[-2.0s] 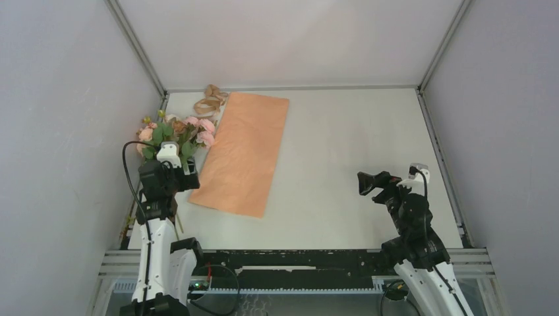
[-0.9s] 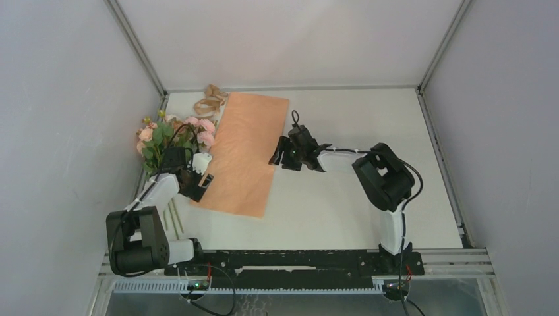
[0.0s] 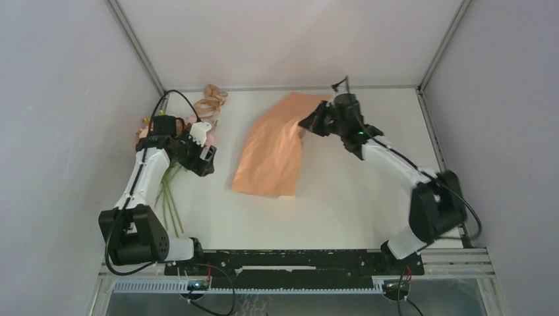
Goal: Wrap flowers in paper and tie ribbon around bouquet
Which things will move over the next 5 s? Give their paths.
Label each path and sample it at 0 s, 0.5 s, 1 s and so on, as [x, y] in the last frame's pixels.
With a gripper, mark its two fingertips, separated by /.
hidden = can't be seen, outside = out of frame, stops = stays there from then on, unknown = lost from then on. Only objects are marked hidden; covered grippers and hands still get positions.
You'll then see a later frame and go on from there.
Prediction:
peach wrapping paper: [276, 145] [308, 147] [315, 152] [307, 164] [308, 172] [303, 170] [298, 165] [300, 159] [320, 158] [311, 160] [312, 160]
robot's left gripper: [198, 160]/[214, 171] [230, 146]/[241, 165] [273, 135]/[280, 160] [289, 132]/[297, 159] [283, 141]/[283, 141] [252, 123]/[252, 123] [235, 129]/[235, 129] [236, 155]/[236, 155] [261, 151]/[261, 151] [222, 138]/[238, 148] [158, 185]/[166, 187]
robot's right gripper: [300, 124]/[300, 124] [328, 120]/[328, 120] [314, 125]/[314, 125] [310, 124]/[310, 124] [312, 124]/[312, 124] [320, 150]/[333, 150] [332, 171]/[343, 174] [363, 163]/[373, 169] [387, 151]/[398, 159] [365, 150]/[377, 156] [341, 156]/[354, 159]

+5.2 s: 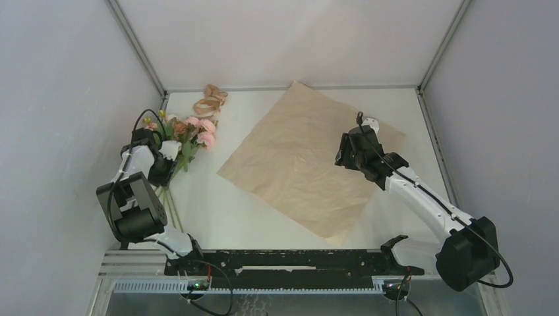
short-stemmed pink flower: [187, 161] [189, 161] [190, 161] [188, 161] [188, 158] [196, 158] [207, 162] [208, 160] [206, 147] [219, 112] [250, 104]
rust-orange flower: [163, 163] [166, 163] [166, 163] [167, 162] [170, 160] [177, 158] [183, 161] stops
long-stemmed pink flower: [176, 163] [177, 164] [177, 164] [177, 164] [180, 163] [186, 163] [190, 163] stops
white flower: [167, 161] [168, 161] [169, 161] [170, 161] [173, 159] [177, 158] stops
robot's left gripper: [160, 186]/[167, 188] [160, 194]/[164, 195] [155, 194]/[162, 196] [160, 203]/[163, 204] [165, 194]/[165, 194] [176, 197]/[182, 198] [185, 179]/[194, 182] [195, 177]/[202, 181] [205, 165]/[205, 165] [239, 119]/[239, 119] [236, 125]/[249, 129]
robot's right gripper: [338, 158]/[351, 160] [339, 155]/[353, 157] [340, 155]/[353, 157] [341, 157]/[355, 159] [341, 157]/[355, 159] [337, 160]/[351, 162] [334, 161]/[348, 162] [336, 161]/[350, 162] [335, 158]/[349, 158] [248, 154]/[266, 142] [246, 146]/[246, 146]

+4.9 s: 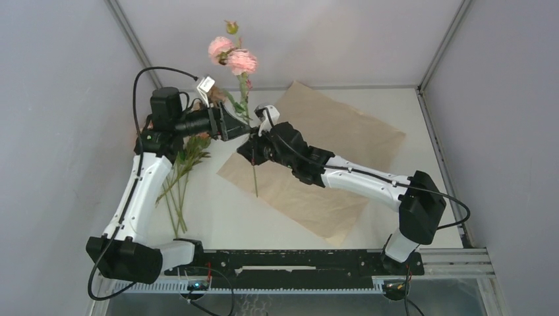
short-stemmed pink flower: [243, 100] [311, 131] [308, 136] stops
rust-orange flower: [185, 161] [185, 161] [185, 161] [185, 161] [185, 161] [180, 144] [173, 111] [202, 86] [260, 103] [305, 130] [311, 143]
robot's left gripper: [242, 125]/[251, 128] [164, 163]/[186, 169] [158, 180]/[170, 186] [167, 188]/[173, 192] [170, 188]/[173, 190] [173, 188]/[173, 188] [177, 143]/[177, 143] [242, 120]/[242, 120] [215, 125]/[229, 123] [162, 165]/[186, 164] [166, 179]/[176, 176]
robot's right gripper: [241, 147]/[241, 147] [314, 159]/[314, 159] [312, 163]/[326, 161] [309, 161]/[323, 157] [310, 163]/[324, 159] [313, 166]/[327, 162] [295, 160]/[312, 154] [225, 149]/[241, 139] [269, 140]/[269, 140] [323, 166]/[323, 166] [320, 166]/[331, 163]

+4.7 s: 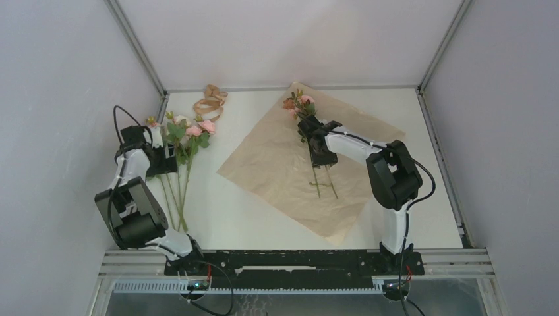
rust-orange flower: [311, 143] [311, 143] [306, 145] [302, 148] stops
peach flower: [162, 168] [163, 167] [188, 137] [214, 108] [249, 92] [303, 102] [323, 140] stops
peach flower: [157, 179] [157, 179] [157, 179] [157, 179] [157, 179] [157, 179] [158, 174] [152, 148] [154, 125] [212, 130] [271, 134]
robot's left gripper: [156, 174]/[177, 171] [168, 178]/[175, 175] [167, 169]/[167, 169] [200, 117]/[200, 117] [241, 124]/[241, 124] [175, 138]/[196, 133] [150, 183]/[169, 179] [165, 184]/[165, 184] [159, 138]/[159, 138] [234, 113]/[234, 113] [208, 118]/[224, 118]
robot's right gripper: [321, 167]/[330, 165] [320, 163]/[331, 160] [323, 160]/[335, 157] [256, 159]/[276, 144] [224, 144]/[238, 136] [287, 137]/[287, 137] [320, 160]/[328, 157] [318, 155]/[332, 151] [282, 153]/[304, 141] [222, 149]/[236, 136] [271, 138]/[271, 138]

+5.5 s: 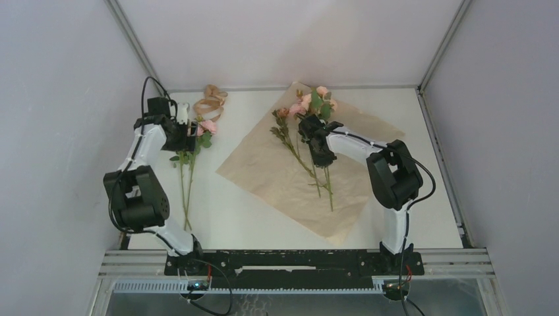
long-stemmed pink flower: [193, 164] [193, 164] [194, 164] [194, 129] [241, 95] [276, 100] [292, 135] [299, 152] stops
robot's left gripper: [176, 149]/[196, 151] [188, 164]/[195, 164] [191, 170]/[197, 171] [195, 141]/[195, 141] [246, 113]/[246, 113] [245, 126]/[258, 129] [228, 170]/[241, 168] [226, 186]/[242, 177] [222, 181]/[237, 171] [183, 123]/[204, 124] [171, 161]/[191, 161]
robot's right gripper: [324, 165]/[325, 165] [324, 160]/[335, 157] [330, 160]/[340, 158] [321, 153]/[334, 149] [240, 145]/[257, 131] [270, 134]/[270, 134] [315, 152]/[321, 150] [300, 158]/[311, 154] [274, 184]/[278, 183] [272, 175]/[277, 174] [293, 166]/[298, 165]

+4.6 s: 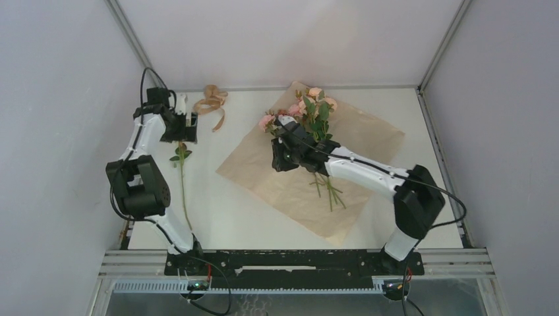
white flower: [182, 161] [182, 161] [182, 149] [225, 116] [265, 96] [283, 104] [319, 124] [328, 135] [339, 139] [348, 144] [353, 146]
robot's left gripper: [173, 141]/[196, 141] [173, 167]/[192, 167] [182, 162]/[182, 162] [208, 96]/[208, 96] [270, 117]/[270, 117] [252, 116]/[266, 117] [199, 128]/[219, 132] [200, 124]/[215, 135] [202, 122]/[208, 138] [214, 115]/[218, 131] [215, 124]/[216, 129]
robot's right gripper: [275, 164]/[280, 163] [299, 166]/[304, 165] [310, 156]/[316, 155] [293, 152]/[304, 145] [258, 150]/[269, 140] [287, 135]/[287, 135] [326, 151]/[326, 151] [319, 153]/[331, 150] [321, 158]/[332, 154] [327, 159]/[338, 156] [330, 158]/[341, 155]

